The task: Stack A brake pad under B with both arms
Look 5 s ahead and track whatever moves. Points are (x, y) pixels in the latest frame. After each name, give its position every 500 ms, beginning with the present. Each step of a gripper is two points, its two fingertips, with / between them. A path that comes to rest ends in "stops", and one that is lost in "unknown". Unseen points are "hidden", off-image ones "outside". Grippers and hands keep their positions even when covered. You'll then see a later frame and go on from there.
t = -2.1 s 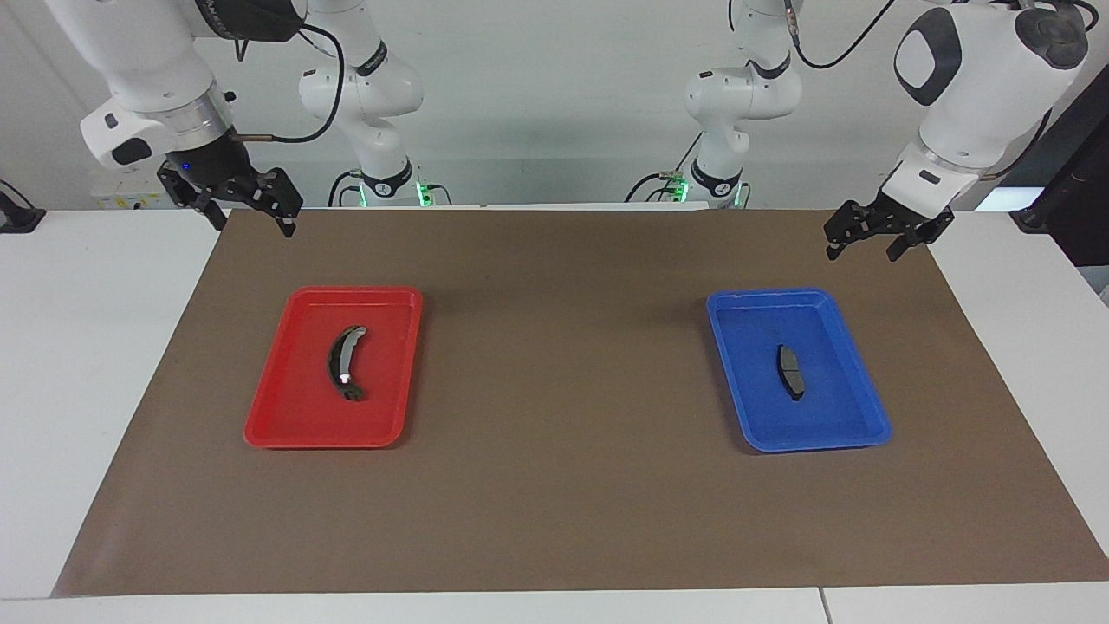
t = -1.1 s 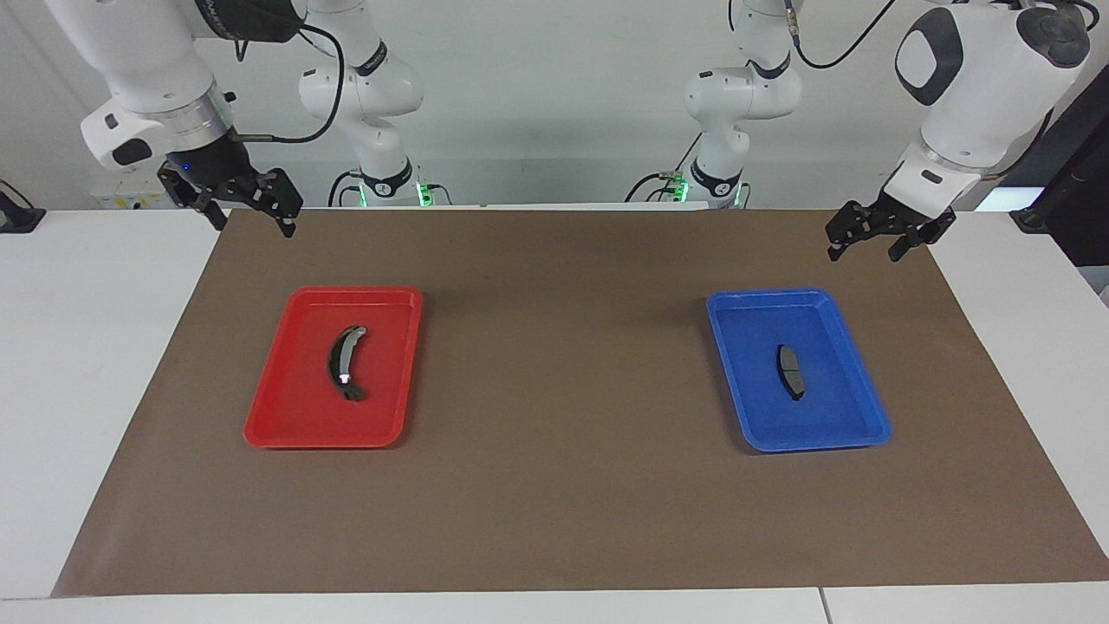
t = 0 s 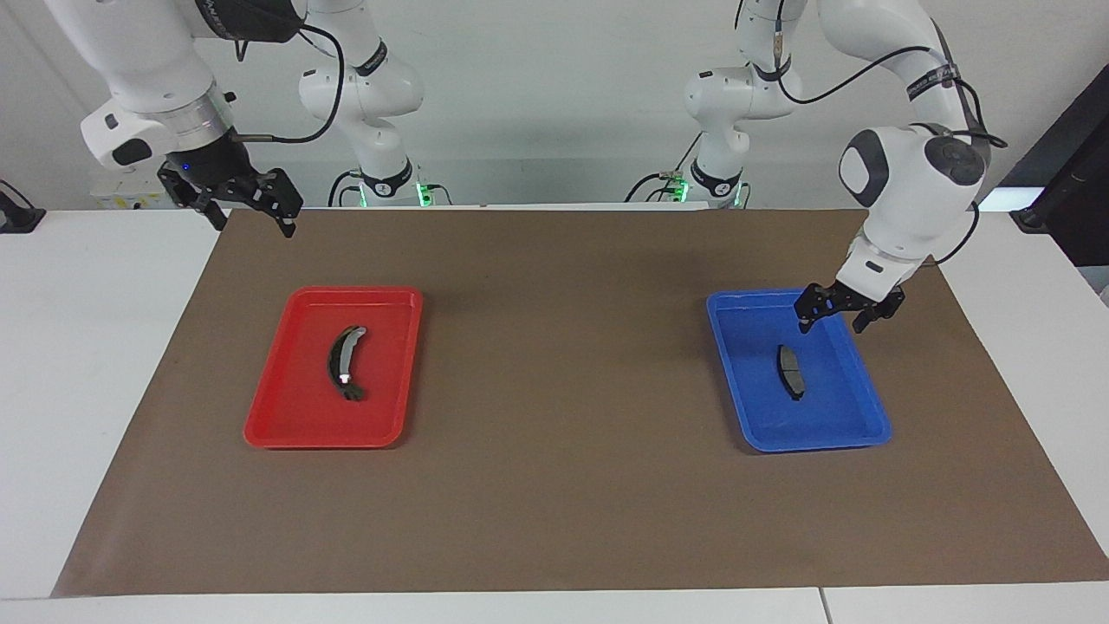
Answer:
small flat dark brake pad: (790, 371) (790, 371) (790, 371) (793, 369) (798, 364) (735, 355) (638, 354) (604, 361) (593, 366) stops
robot's left gripper: (808, 330)/(857, 329) (787, 361)/(832, 359) (782, 376)/(827, 375) (783, 377)/(812, 374) (792, 369)/(810, 367) (726, 352)/(745, 350) (625, 355)/(644, 354) (592, 368)/(611, 368) (577, 367)/(612, 366) (630, 366)/(677, 360) (753, 330)/(803, 323)
robot's right gripper: (223, 225)/(287, 232) (223, 225)/(287, 232) (223, 225)/(287, 232) (223, 225)/(287, 232) (221, 225)/(285, 232) (232, 254)/(293, 260) (272, 314)/(326, 319) (306, 354)/(354, 358) (315, 358)/(361, 359) (317, 361)/(360, 360) (330, 364)/(351, 363)

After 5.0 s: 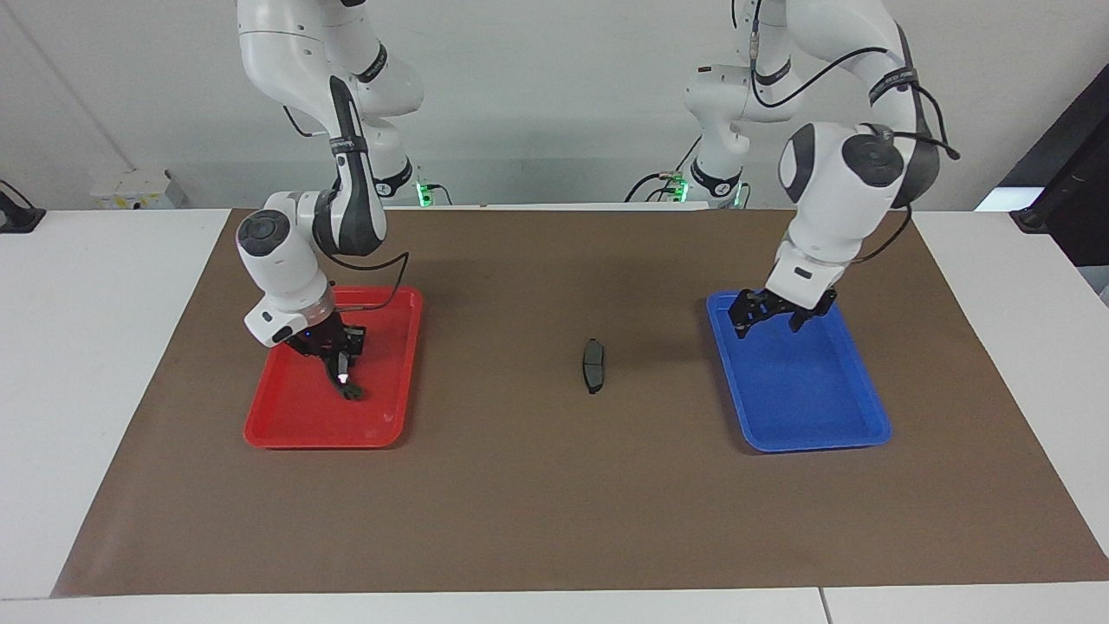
curved black and silver brake shoe: (347, 362) (366, 358) (462, 364) (541, 365) (579, 360) (587, 360) stops
robot's left gripper: (743, 334)/(792, 327) (834, 266)/(887, 262) (858, 238)/(912, 236) stops
robot's right gripper: (330, 364)/(351, 364) (333, 356)/(356, 356) (436, 355)/(460, 357) (531, 363)/(552, 366) (565, 350)/(586, 353) (571, 355)/(592, 358) (569, 358)/(590, 361) (571, 359)/(591, 363) (561, 356)/(604, 362) (468, 356)/(520, 366) (330, 310)/(387, 315)

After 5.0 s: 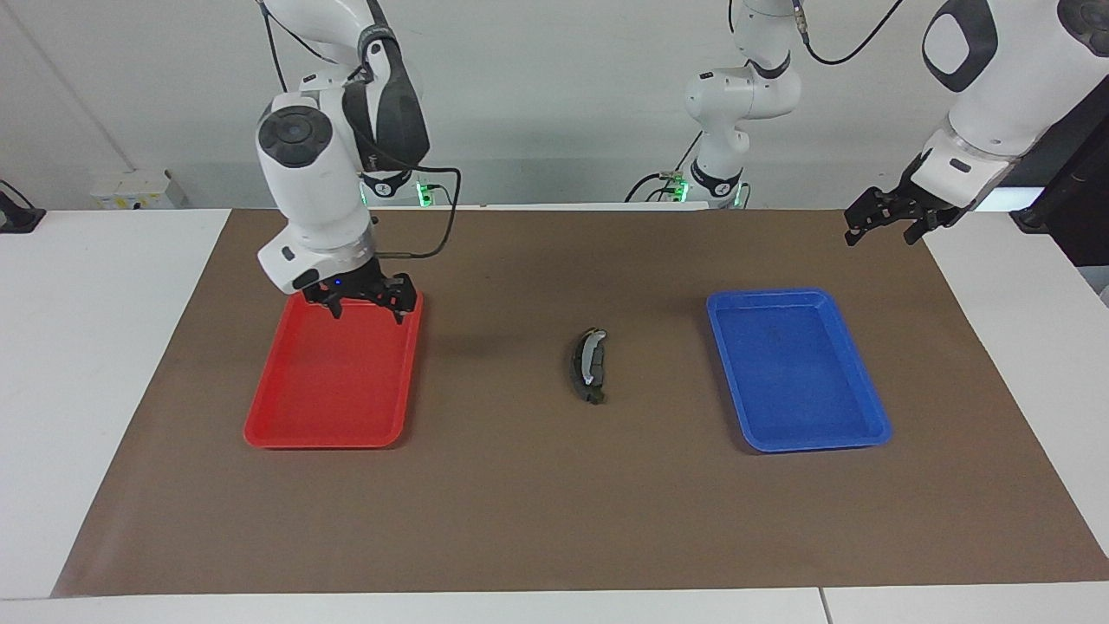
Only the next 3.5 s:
robot's right gripper: (338, 314)/(395, 319) (255, 268)/(310, 272) (221, 218)/(282, 222) (222, 227)/(284, 231) (227, 228)/(292, 231) stops

